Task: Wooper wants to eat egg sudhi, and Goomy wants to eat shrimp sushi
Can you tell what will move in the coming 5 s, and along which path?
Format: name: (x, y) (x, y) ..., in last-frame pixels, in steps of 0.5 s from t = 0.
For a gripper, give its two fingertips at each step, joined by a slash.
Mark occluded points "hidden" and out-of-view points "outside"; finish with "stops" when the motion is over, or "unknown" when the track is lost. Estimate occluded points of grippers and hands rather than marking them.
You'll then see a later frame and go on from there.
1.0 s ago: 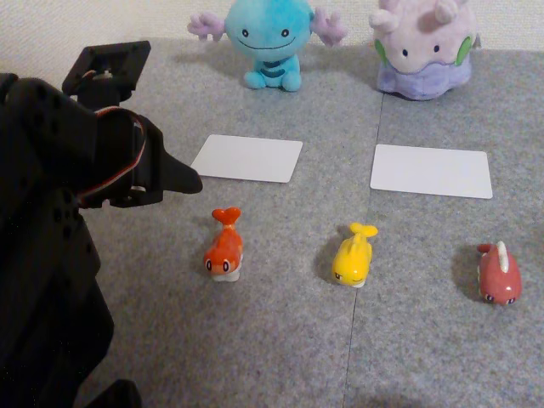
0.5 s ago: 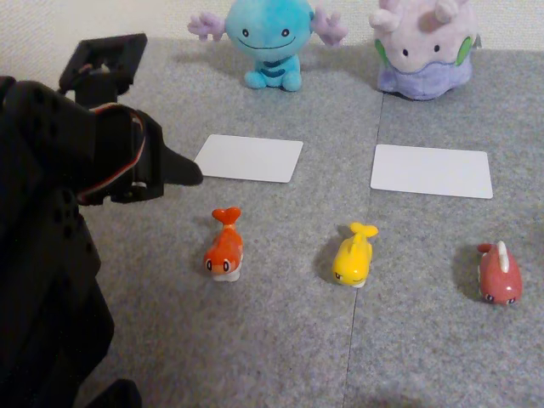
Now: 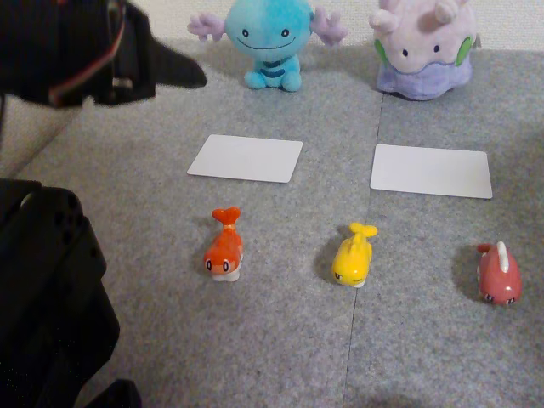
yellow fish sushi figure: (354, 257) (354, 257) (354, 257) (354, 257) (348, 249) (302, 207) (257, 165) (241, 149) stops
gripper: (142, 94)/(181, 87) (247, 115)/(291, 109) (313, 246)/(355, 250) (338, 290)/(370, 296) (335, 283)/(343, 285) (271, 127)/(278, 127) (236, 152)/(242, 153) (240, 169)/(274, 171) (177, 96)/(234, 93) (137, 110)/(208, 102) (197, 247)/(264, 238)

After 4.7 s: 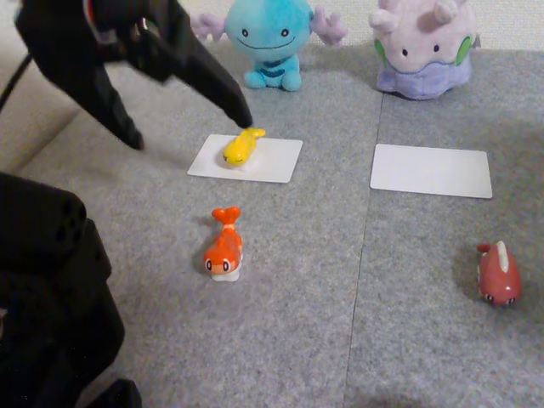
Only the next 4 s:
orange fish sushi figure: (224, 247) (223, 248) (221, 248) (296, 216) (371, 183) (431, 158) (431, 161) (431, 166) (431, 169)
gripper: (156, 160)/(226, 150) (203, 284)/(256, 278) (215, 280)/(222, 280) (245, 173)/(252, 172) (422, 144)/(429, 144) (428, 172)/(434, 172) (425, 167)/(453, 166) (414, 155)/(465, 156) (291, 21)/(344, 15)

